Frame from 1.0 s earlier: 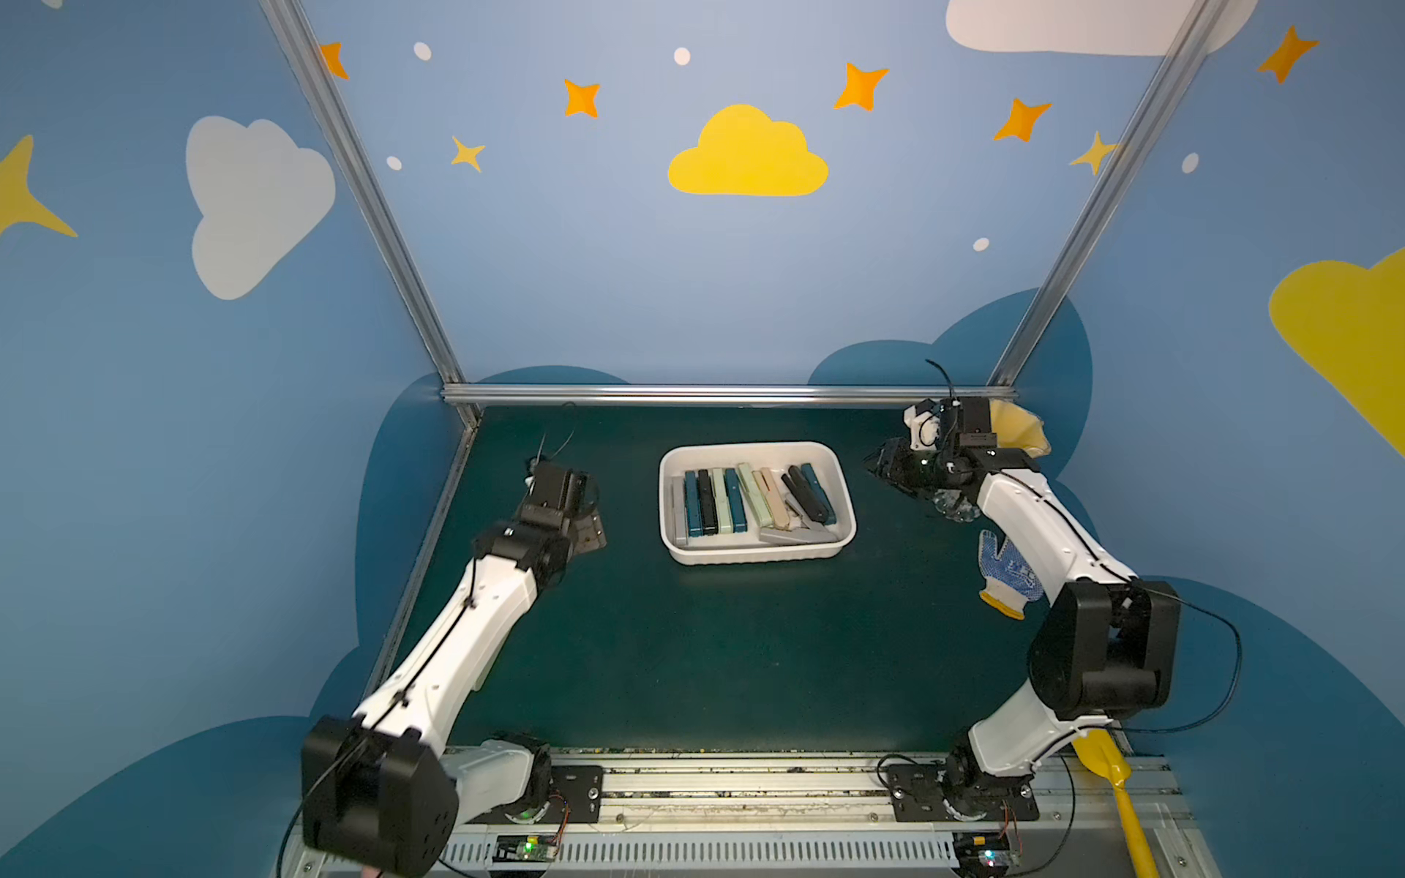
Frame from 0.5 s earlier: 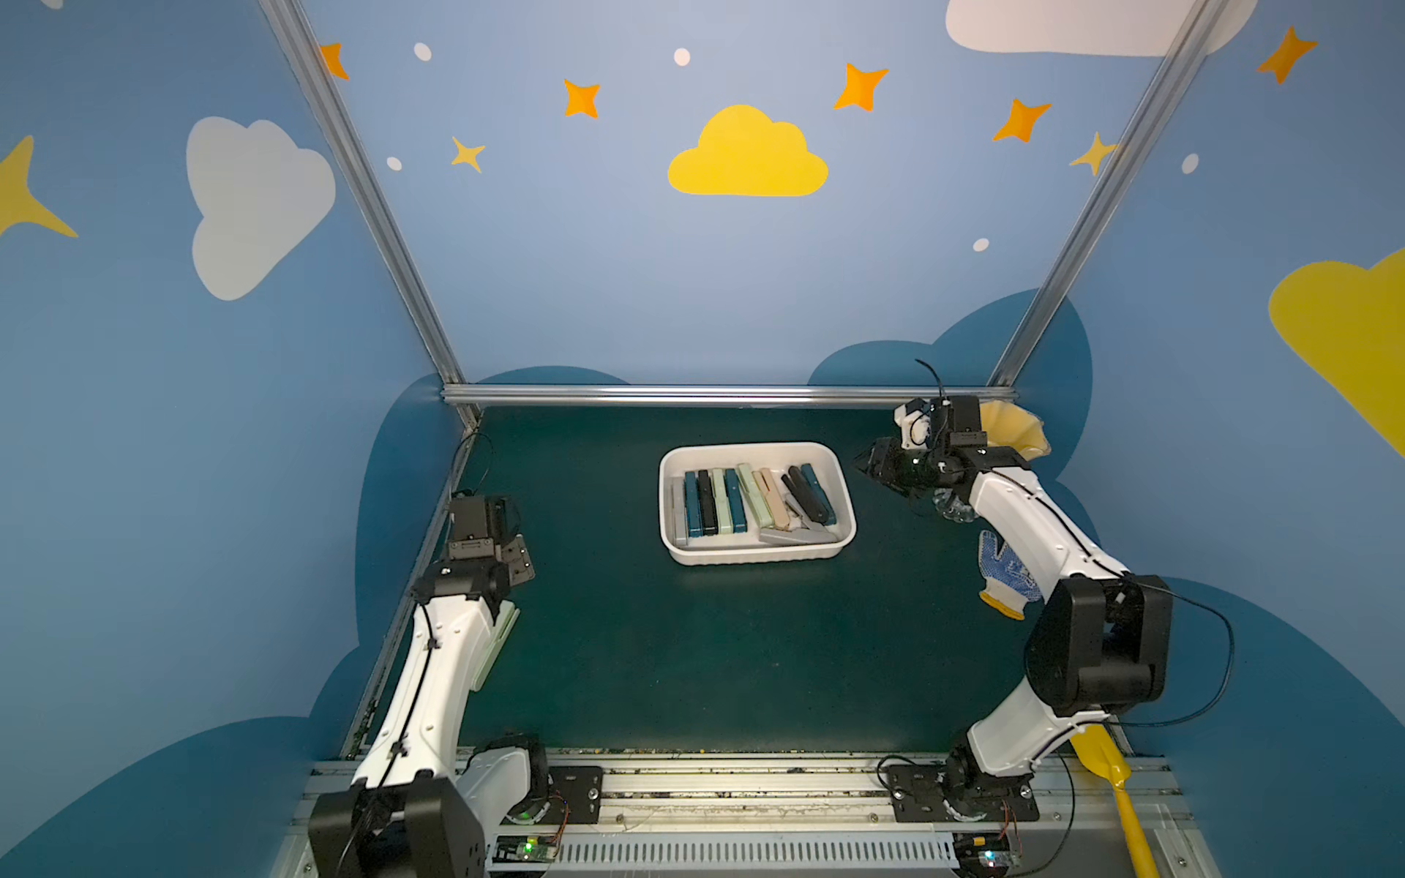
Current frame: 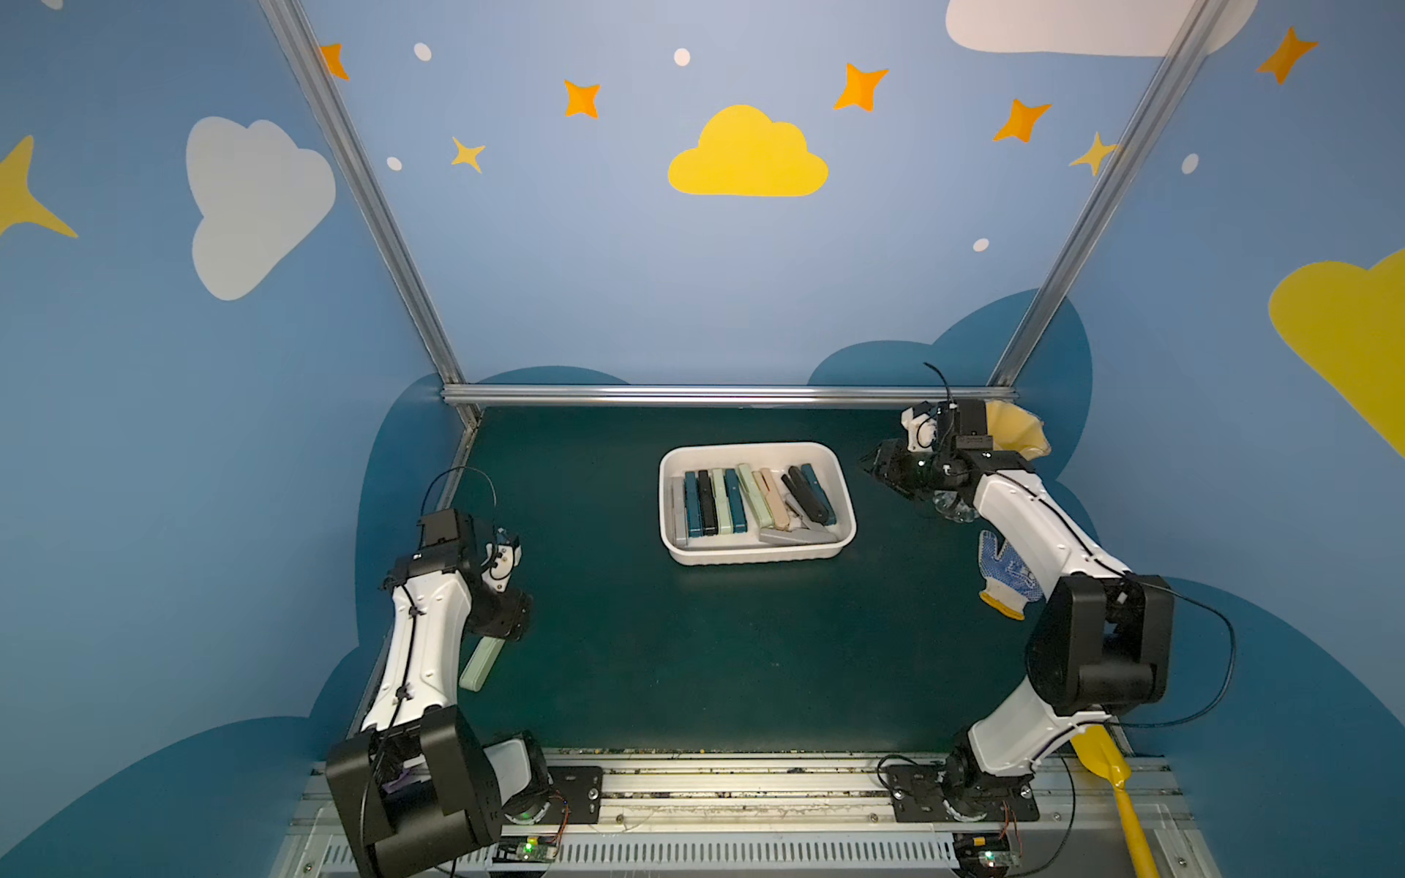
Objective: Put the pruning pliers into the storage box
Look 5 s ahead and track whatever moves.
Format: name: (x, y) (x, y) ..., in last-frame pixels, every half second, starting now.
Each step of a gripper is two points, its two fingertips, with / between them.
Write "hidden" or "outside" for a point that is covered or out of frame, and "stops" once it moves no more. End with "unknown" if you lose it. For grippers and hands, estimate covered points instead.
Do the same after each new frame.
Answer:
pale green pruning pliers: (492, 645) (492, 645) (492, 645) (494, 640) (522, 605) (631, 556) (740, 507) (785, 493) stops
left gripper: (476, 628)/(518, 634) (465, 669)/(503, 678) (470, 663)/(488, 669) (473, 661)/(489, 668) (501, 631)/(517, 637) (615, 572)/(633, 575) (729, 513)/(748, 512) (775, 497)/(796, 494) (771, 493)/(798, 490) (764, 481)/(799, 477) (688, 474)/(726, 476)
right gripper: (865, 465)/(876, 454) (867, 470)/(878, 459) (869, 472)/(880, 461) (869, 474)/(880, 463) (871, 474)/(882, 463) (877, 473)/(888, 462) (884, 472)/(895, 461) (887, 473)/(898, 462) (888, 474)/(899, 463) (890, 474)/(901, 463) (897, 498)/(908, 484)

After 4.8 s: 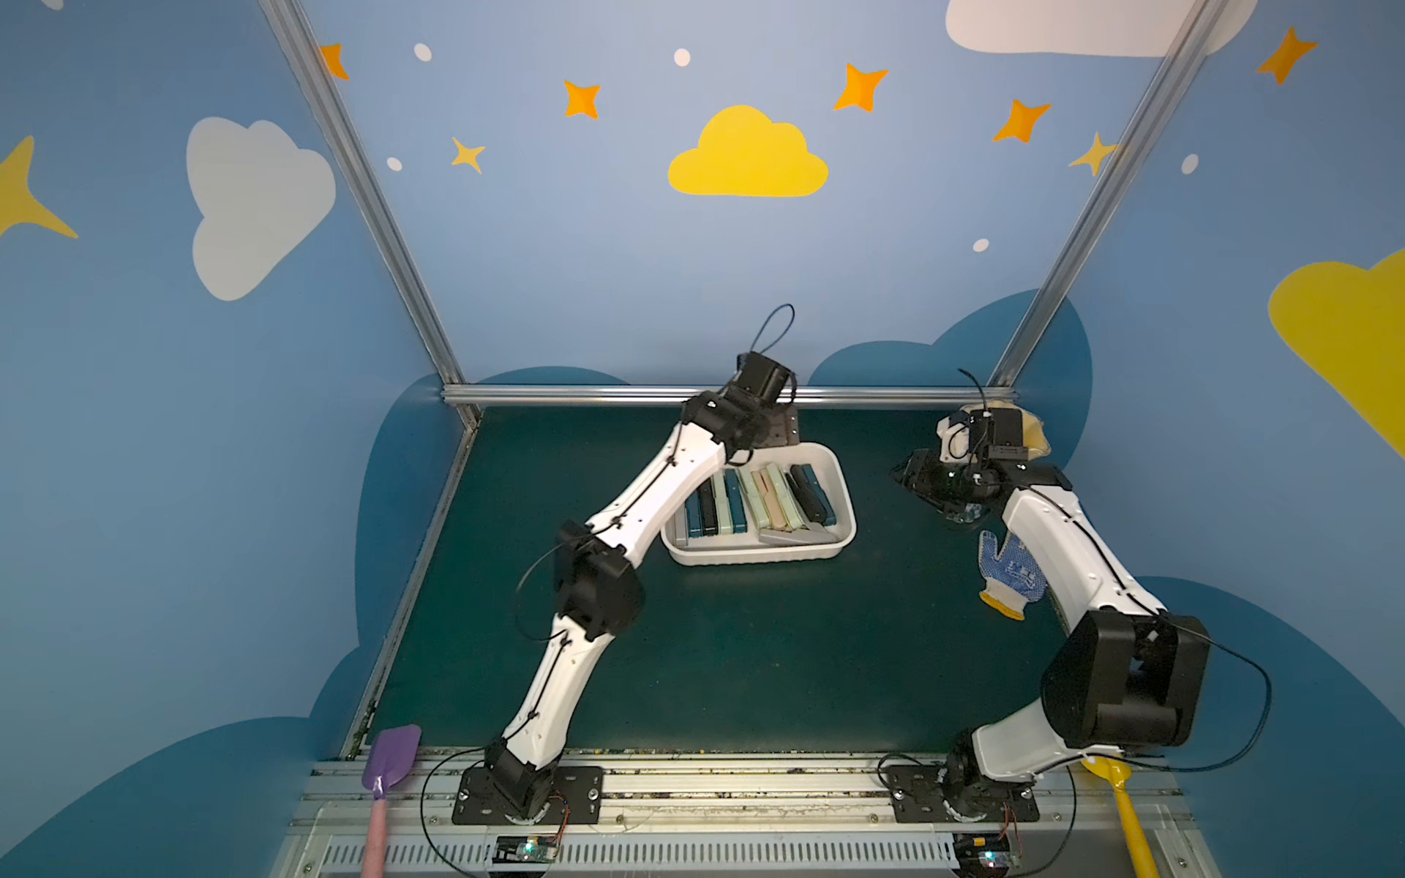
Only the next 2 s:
left gripper: (755, 441)/(795, 439) (588, 524)/(623, 531) (498, 565)/(556, 567) (498, 562)/(583, 551) (498, 562)/(582, 549)
right gripper: (891, 474)/(902, 463) (906, 534)/(917, 515) (904, 563)/(913, 541) (893, 558)/(900, 538) (893, 555)/(900, 536)

